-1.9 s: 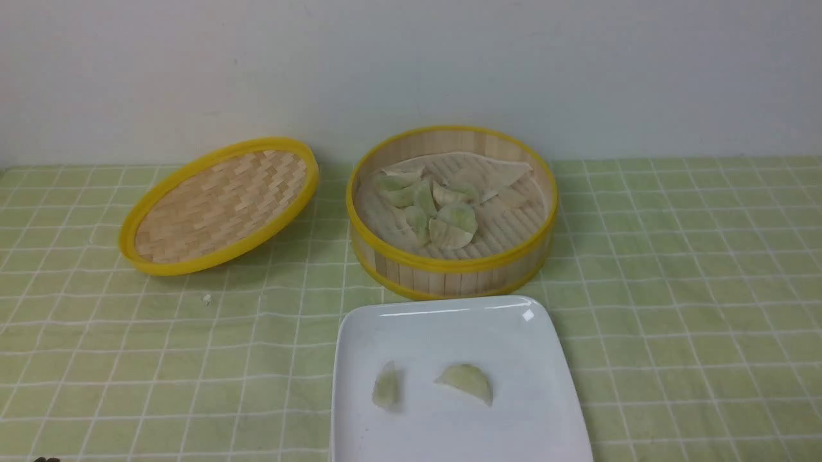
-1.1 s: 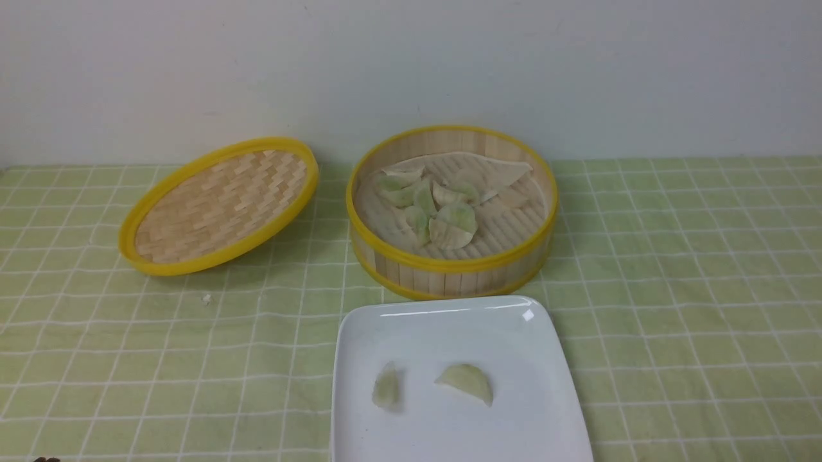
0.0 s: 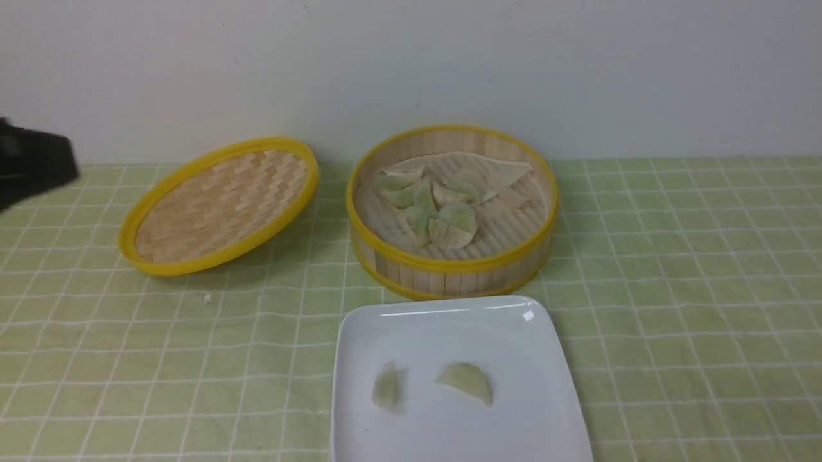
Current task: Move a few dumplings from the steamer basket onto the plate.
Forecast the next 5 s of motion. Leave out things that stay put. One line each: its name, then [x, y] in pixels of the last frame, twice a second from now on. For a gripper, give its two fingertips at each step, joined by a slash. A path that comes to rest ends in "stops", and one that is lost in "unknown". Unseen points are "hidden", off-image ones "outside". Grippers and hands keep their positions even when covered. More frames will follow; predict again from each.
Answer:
pale green dumpling: [412, 223] [412, 223] [412, 223] [412, 223] [412, 223] [412, 223] [412, 223] [412, 225] [402, 196] [385, 215] [389, 310]
robot's left gripper: [69, 166]/[69, 166] [311, 286]/[311, 286] [405, 215]/[406, 215] [403, 208]/[435, 217] [414, 219]/[436, 222] [404, 211]/[404, 211] [405, 194]/[415, 197] [401, 211]/[428, 213] [400, 221]/[412, 222] [396, 118]/[411, 121] [397, 320]/[410, 325]

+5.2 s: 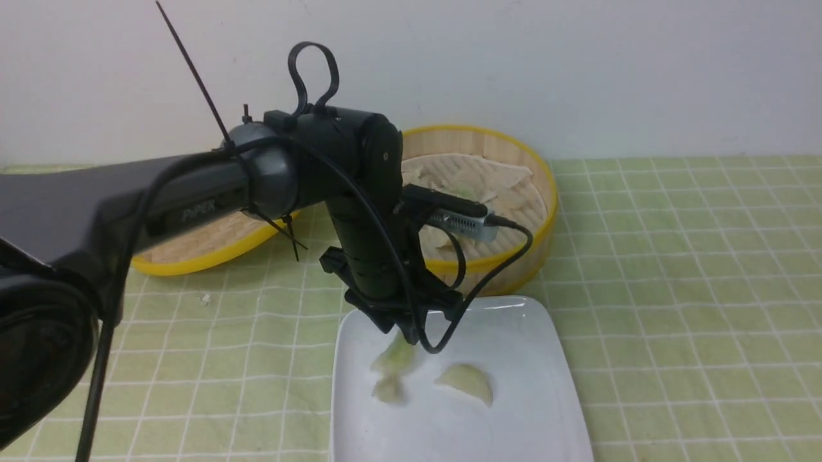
pale green dumpling: [461, 226] [461, 226] [462, 226] [464, 227] [470, 236] [480, 281] [490, 325] [498, 361] stops
robot's left gripper: [395, 327]/[416, 336] [326, 247]/[331, 249] [177, 302]/[177, 302] [64, 353]/[64, 353] [56, 394]/[56, 394] [61, 381]/[61, 381] [65, 363]/[65, 363] [66, 359]/[66, 359] [77, 285]/[77, 285] [80, 249]/[80, 249] [52, 264]/[52, 264]
robot's right gripper: outside [709, 233]/[709, 233] [539, 191]/[546, 189] [462, 228]/[489, 211] [464, 229]/[482, 216] [482, 159]/[495, 151] [498, 334]/[512, 329] [479, 326]/[519, 314] [760, 58]/[760, 58] outside outside

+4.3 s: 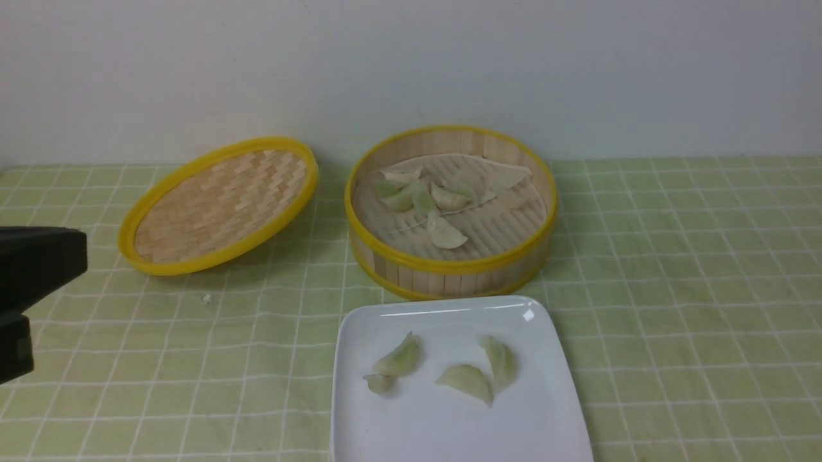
robot's left gripper: [78, 253]/[78, 253] [73, 256]/[73, 256] [48, 250]/[48, 250] [50, 255]/[50, 255] [44, 440]/[44, 440] outside stops

